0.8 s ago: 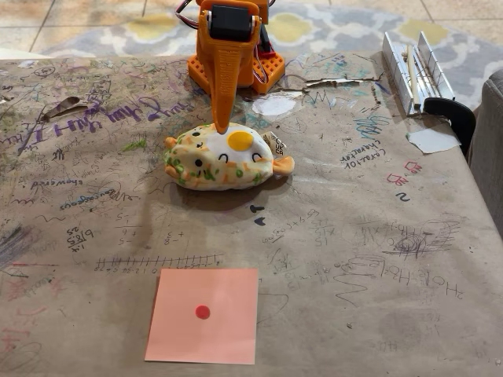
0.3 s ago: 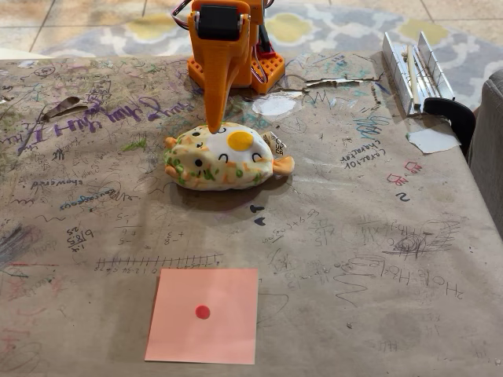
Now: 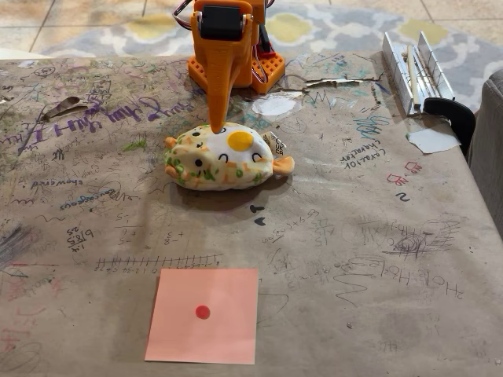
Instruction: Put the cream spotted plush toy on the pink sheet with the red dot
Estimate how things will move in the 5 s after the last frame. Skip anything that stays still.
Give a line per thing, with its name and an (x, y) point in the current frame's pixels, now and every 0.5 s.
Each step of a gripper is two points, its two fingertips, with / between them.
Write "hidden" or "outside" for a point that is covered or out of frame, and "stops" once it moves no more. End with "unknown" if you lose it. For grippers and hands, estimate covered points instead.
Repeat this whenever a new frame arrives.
cream spotted plush toy: (223, 156) (223, 156) (223, 156) (215, 162) (210, 166) hidden hidden (234, 82) (237, 182) (239, 240) (239, 240)
gripper: (217, 131)/(217, 131) (240, 113)/(255, 106) (207, 99)/(251, 103) (191, 158)/(229, 163) (195, 170)/(197, 170) outside outside outside outside outside (214, 118)/(214, 118)

